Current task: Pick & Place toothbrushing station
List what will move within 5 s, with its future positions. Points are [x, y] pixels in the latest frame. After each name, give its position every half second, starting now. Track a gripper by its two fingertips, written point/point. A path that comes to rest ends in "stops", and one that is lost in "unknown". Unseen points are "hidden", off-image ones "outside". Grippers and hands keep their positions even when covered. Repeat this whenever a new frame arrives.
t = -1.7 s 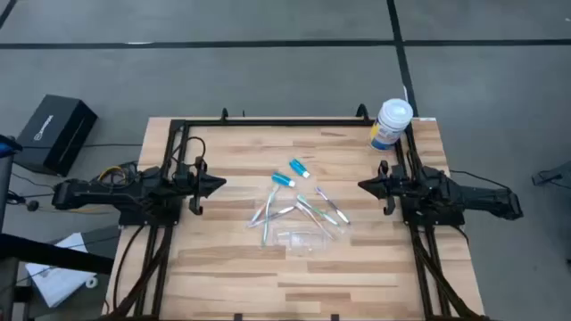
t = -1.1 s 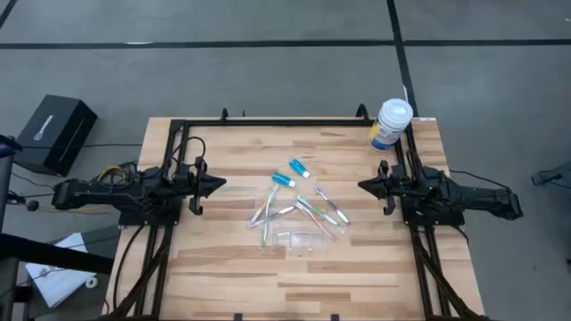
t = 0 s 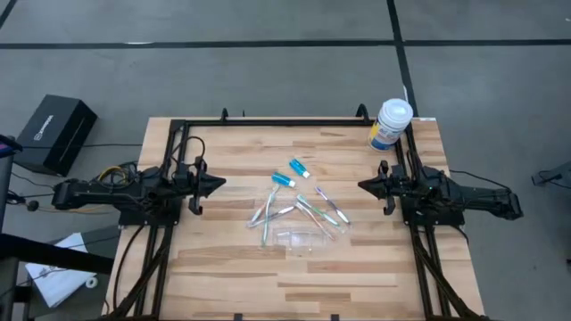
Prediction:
robot's left gripper: [227, 181]/[227, 181] [190, 158]/[190, 158] [158, 150]/[158, 151] [203, 160]/[202, 160] [204, 147]/[204, 148] [206, 143]/[205, 143] [243, 163]/[243, 163] [270, 174]/[270, 177] [278, 173]/[276, 181] [278, 175]/[276, 183] [277, 162]/[275, 171]
robot's right gripper: [357, 184]/[357, 184] [397, 147]/[397, 147] [400, 141]/[400, 141] [378, 118]/[378, 118] [336, 98]/[336, 98] [320, 96]/[320, 96] [313, 56]/[313, 56] [379, 26]/[382, 23] [384, 30]/[388, 27] stops

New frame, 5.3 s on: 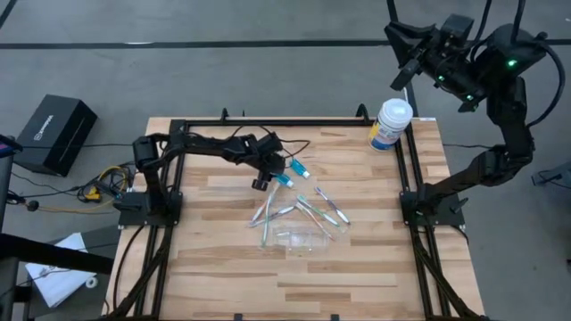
blue bottle with white cap: [282, 178] [284, 178] [286, 177] [292, 145] [268, 127] [262, 144] stops
robot's left gripper: [279, 167]/[276, 175] [278, 172]/[275, 180] [280, 175]/[279, 179] [290, 143]/[291, 147] [263, 132]/[262, 134] [258, 153]/[257, 156] stops
robot's right gripper: [385, 27]/[388, 24] [384, 28]/[387, 24] [385, 26]/[388, 22] [375, 38]/[378, 34] [311, 82]/[312, 78] [295, 114]/[295, 110] [284, 137]/[283, 134] [281, 138]/[279, 130] [277, 142]/[275, 132] [275, 142]/[273, 132] [273, 140]/[271, 130]

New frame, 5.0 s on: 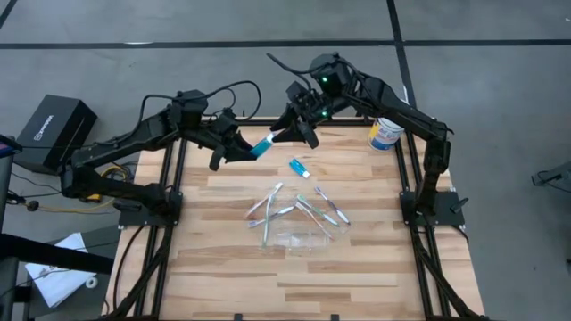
blue bottle with white cap: [263, 146] [266, 147] [267, 146] [269, 142] [268, 142] [268, 142] [268, 142] [268, 141] [267, 139] [261, 128] [270, 142]
robot's left gripper: [258, 154]/[257, 157] [261, 157]/[260, 160] [262, 153]/[261, 157] [263, 151]/[262, 154] [263, 151]/[262, 154] [263, 151]/[262, 154] [263, 151]/[262, 154] [263, 151]/[262, 154] [263, 142]/[261, 148] [239, 105]/[239, 114] [242, 107]/[243, 114]

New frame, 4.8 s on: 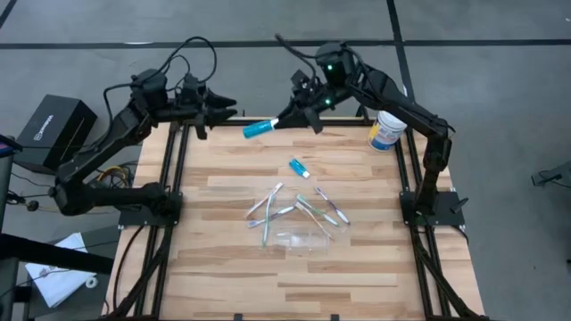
blue bottle with white cap: [260, 128] [285, 164] hidden hidden hidden hidden hidden hidden hidden [294, 231] [294, 230]
robot's left gripper: [237, 104]/[238, 112] [244, 105]/[245, 112] [251, 108]/[253, 114] [253, 110]/[255, 117] [251, 109]/[252, 117] [251, 109]/[252, 117] [251, 109]/[252, 117] [252, 119]/[253, 126] stops
robot's right gripper: [275, 125]/[274, 122] [297, 163]/[298, 160] [314, 205]/[315, 201] [305, 229]/[308, 225] [304, 234]/[308, 229] [304, 228]/[307, 224] [300, 229]/[303, 225] [298, 230]/[302, 227] [294, 232]/[297, 229] [294, 230]/[298, 227] [292, 228]/[295, 225]

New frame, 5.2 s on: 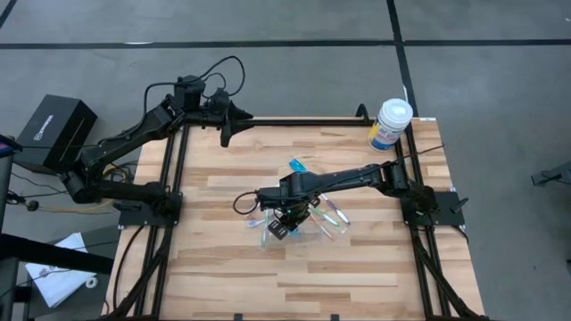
robot's left gripper: [253, 117]/[254, 124] [253, 116]/[254, 124] [253, 116]/[254, 124] [253, 116]/[254, 124] [253, 116]/[254, 124] [252, 115]/[254, 122] [258, 119]/[261, 126] [275, 151]/[275, 160] [285, 148]/[284, 157] [298, 156]/[296, 164] [296, 163]/[293, 170]
robot's right gripper: [292, 227]/[295, 224] [291, 227]/[295, 223] [288, 229]/[294, 223] [284, 226]/[292, 220] [280, 221]/[288, 214] [271, 187]/[279, 181] [291, 129]/[297, 122] [318, 99]/[324, 91] [317, 98]/[324, 91] [317, 98]/[324, 91] [315, 102]/[321, 95]

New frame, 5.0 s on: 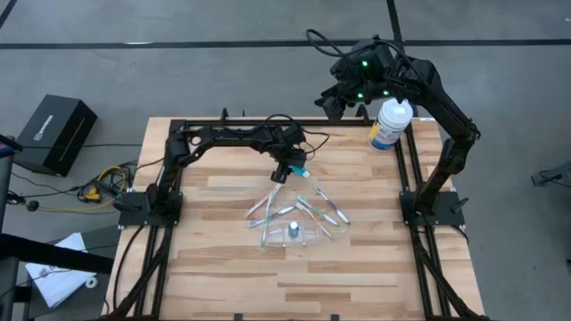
blue bottle with white cap: [299, 169] [300, 168] [300, 168] [299, 168] [298, 171] [296, 178] [294, 183] [294, 183] [296, 183] [300, 184] [302, 185]
robot's left gripper: [296, 163]/[293, 170] [297, 162]/[294, 170] [297, 159]/[294, 167] [297, 163]/[294, 170] [297, 164]/[294, 170] [291, 176]/[291, 178] [296, 160]/[295, 170] [296, 166]/[294, 175] [291, 175]/[286, 186] [295, 181]/[291, 191] [296, 187]/[295, 191]
robot's right gripper: [315, 102]/[321, 95] [314, 106]/[319, 99] [313, 108]/[318, 101] [313, 111]/[317, 104] [308, 109]/[312, 102] stops

